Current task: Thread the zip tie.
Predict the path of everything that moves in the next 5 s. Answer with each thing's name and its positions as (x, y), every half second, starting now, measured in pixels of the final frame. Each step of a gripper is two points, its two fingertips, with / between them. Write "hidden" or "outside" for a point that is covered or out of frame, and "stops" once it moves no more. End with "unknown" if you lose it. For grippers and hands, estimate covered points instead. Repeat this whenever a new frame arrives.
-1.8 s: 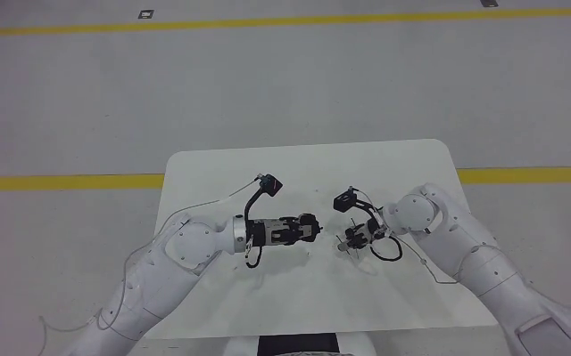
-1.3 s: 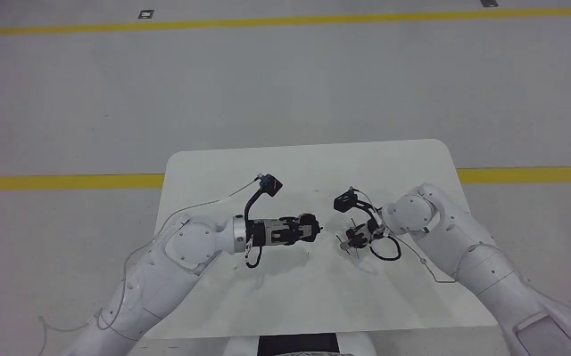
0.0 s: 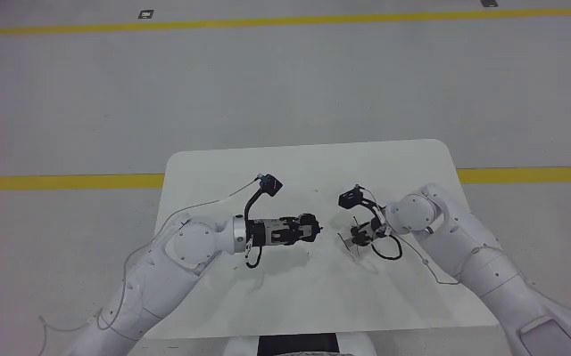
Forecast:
black zip tie: (346, 247) (346, 247) (346, 247) (347, 245) (349, 236) (350, 231) (348, 229) (342, 209) (341, 201) (350, 193) (353, 201)
robot's right gripper: (345, 246)/(355, 239) (344, 247)/(352, 241) (345, 249)/(351, 244) (345, 249)/(347, 247) (345, 244)/(345, 243) (347, 231)/(347, 231) (343, 231)/(343, 231) (336, 209)/(336, 209) (334, 201)/(334, 201) (340, 189)/(340, 189) (355, 205)/(356, 205)

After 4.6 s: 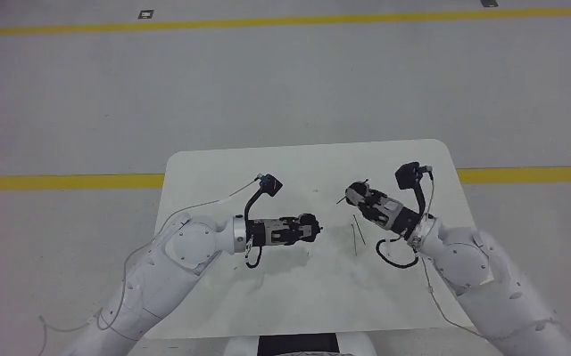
black zip tie: (352, 191) (353, 203) (353, 214) (348, 217) (343, 220) (340, 219) (342, 221) (341, 222) (337, 223) (334, 225) (333, 226)
robot's right gripper: (345, 190)/(345, 190) (356, 208)/(357, 207) (347, 212)/(348, 212) (348, 210)/(348, 210) (337, 218)/(337, 217) (334, 217)/(334, 217) (336, 218)/(336, 218) (335, 220)/(335, 219) (330, 222)/(330, 221) (328, 223)/(328, 222) (324, 225)/(324, 224)

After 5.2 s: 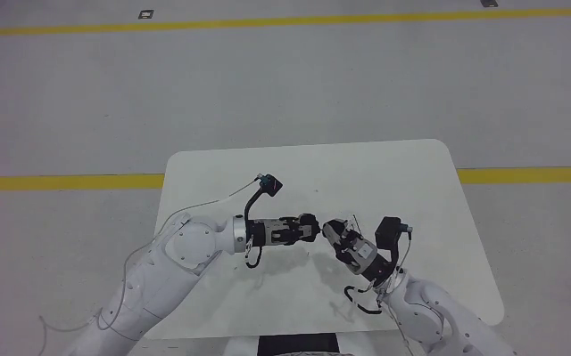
black zip tie: (332, 226) (335, 228) (338, 230) (331, 218) (320, 198) (314, 186) stops
black zip tie: (309, 229) (310, 228) (311, 228) (308, 221) (303, 210) (301, 202) stops
robot's left gripper: (320, 226)/(320, 226) (320, 226)/(320, 226) (323, 225)/(323, 225) (316, 210)/(316, 210) (312, 206)/(312, 206) (306, 198)/(306, 198) (311, 198)/(311, 198) stops
robot's right gripper: (323, 225)/(323, 225) (325, 225)/(333, 217) (341, 248)/(373, 215) (355, 244)/(391, 205) (352, 245)/(391, 204) (346, 248)/(404, 205) (340, 247)/(400, 205) (328, 248)/(384, 203) (316, 236)/(352, 205) (309, 223)/(331, 204) (309, 217)/(327, 202)

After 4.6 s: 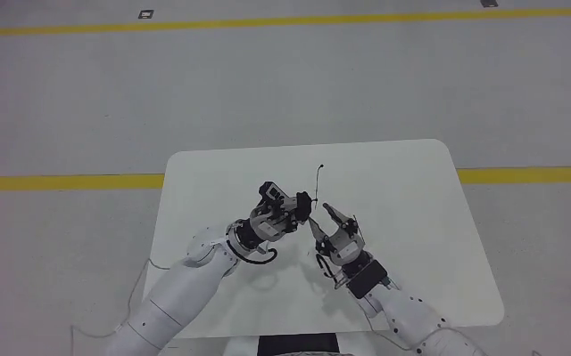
black zip tie: (318, 186) (318, 186) (318, 186) (317, 186) (316, 186) (317, 188) (316, 199) (313, 210) (319, 211) (326, 210) (329, 210)
robot's right gripper: (309, 220)/(328, 203) (309, 216)/(327, 202) (312, 212)/(329, 200) (312, 209)/(323, 200) (310, 206)/(321, 198) (314, 202)/(314, 201) (314, 205)/(314, 204) (312, 209)/(312, 209) (310, 210)/(311, 209) (312, 213)/(319, 207) (352, 225)/(409, 187)

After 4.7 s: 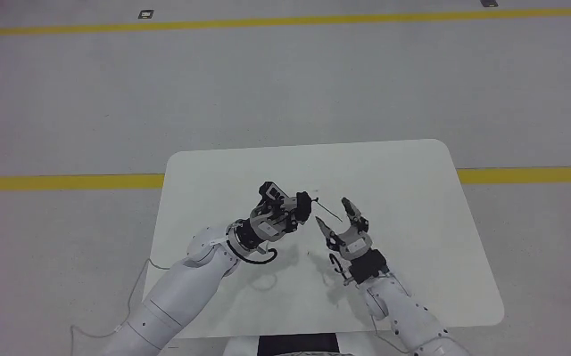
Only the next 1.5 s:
robot's right gripper: (316, 218)/(345, 198) (378, 222)/(442, 183) (428, 230)/(502, 185) (427, 233)/(500, 185)

